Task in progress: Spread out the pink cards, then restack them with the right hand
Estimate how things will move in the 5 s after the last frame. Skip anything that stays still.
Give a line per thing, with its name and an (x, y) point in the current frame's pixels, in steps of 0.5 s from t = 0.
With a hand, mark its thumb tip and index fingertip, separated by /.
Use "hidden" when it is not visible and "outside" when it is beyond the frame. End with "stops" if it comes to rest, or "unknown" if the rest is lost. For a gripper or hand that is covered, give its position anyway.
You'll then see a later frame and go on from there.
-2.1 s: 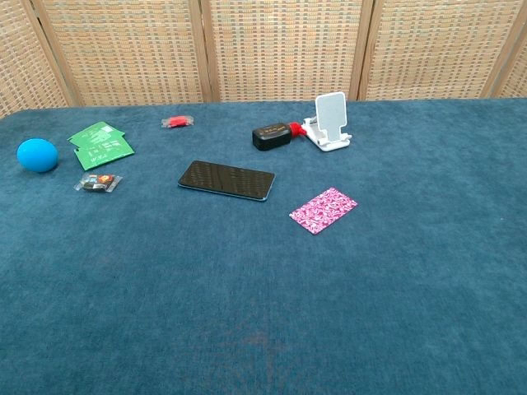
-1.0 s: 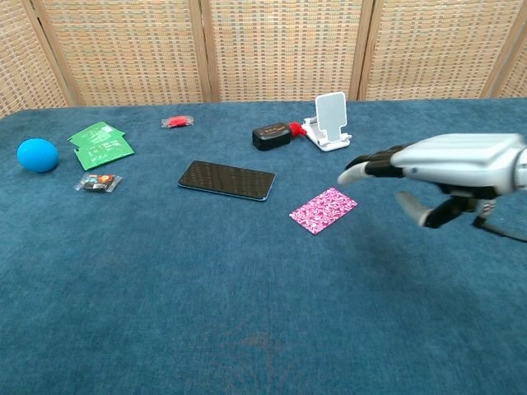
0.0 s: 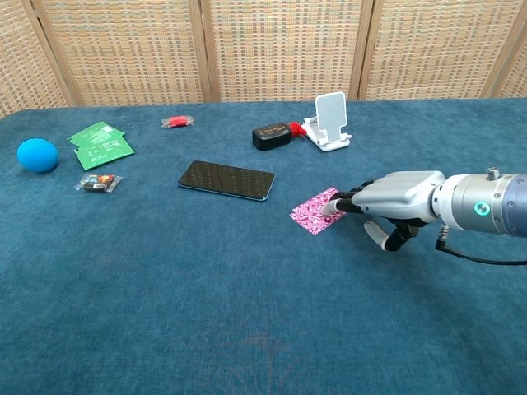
pink patterned card: (326, 210) (358, 219) (375, 234) (378, 246) stops
pink patterned card: (328, 208) (329, 208) (329, 208) (329, 208) (329, 208) (364, 201) (413, 192) stops
silver robot hand: (366, 224)/(323, 211) (403, 231)/(357, 223) (406, 226)/(358, 219) (382, 208)/(333, 200) (350, 221)/(309, 213) (389, 215)/(347, 208) (438, 206)/(397, 197) (397, 212)/(342, 159) (348, 223)/(306, 184) (336, 230)/(299, 195) (332, 233)/(301, 200)

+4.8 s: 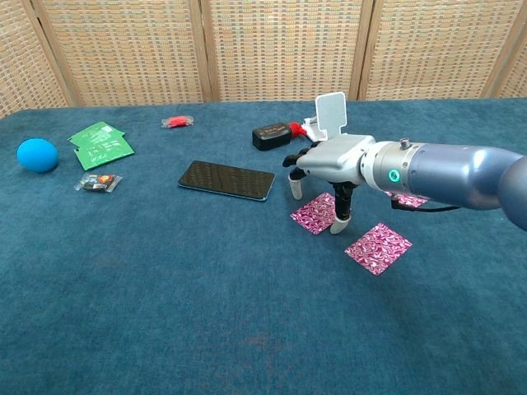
pink patterned card: (320, 213) (321, 214) (324, 215) (324, 213) (324, 207) (331, 197) (359, 202) (377, 221) (377, 231) (380, 240) (381, 245)
silver robot hand: (333, 232)/(298, 197) (332, 234)/(305, 204) (332, 234)/(307, 206) (330, 230)/(308, 203) (330, 222)/(311, 199) (338, 212)/(318, 191) (369, 218)/(347, 194) (387, 237)/(365, 212) (387, 246)/(364, 221) (391, 258)/(366, 228) (390, 264)/(363, 230)

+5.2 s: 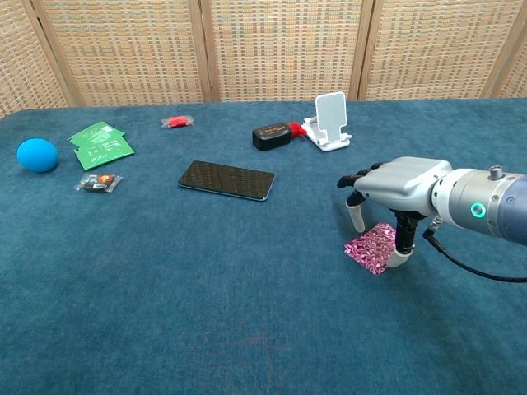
silver robot hand: (389, 265)/(361, 230) (390, 239)/(356, 202) (402, 215)/(367, 181) (420, 203)/(385, 175) (423, 207)/(387, 180) (434, 203)/(398, 179) (431, 207)/(398, 181) (431, 207)/(402, 185) (430, 208)/(401, 185) stops

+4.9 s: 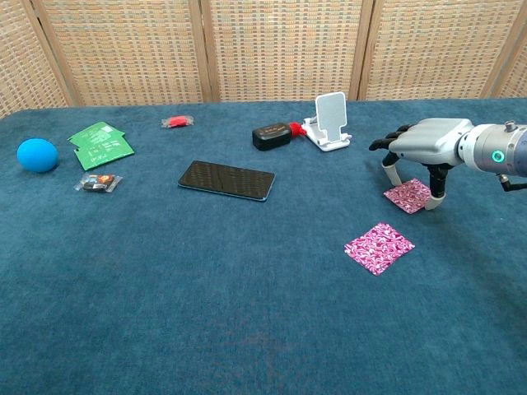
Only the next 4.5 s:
pink patterned card: (413, 196) (411, 193) (413, 188) (400, 207) (381, 231) (371, 244) (373, 241) (375, 243) stops
silver robot hand: (427, 208)/(399, 184) (425, 205)/(401, 179) (428, 202)/(403, 177) (418, 220)/(388, 193) (400, 246)/(369, 218) (390, 258)/(358, 230) (392, 255)/(361, 228) stops

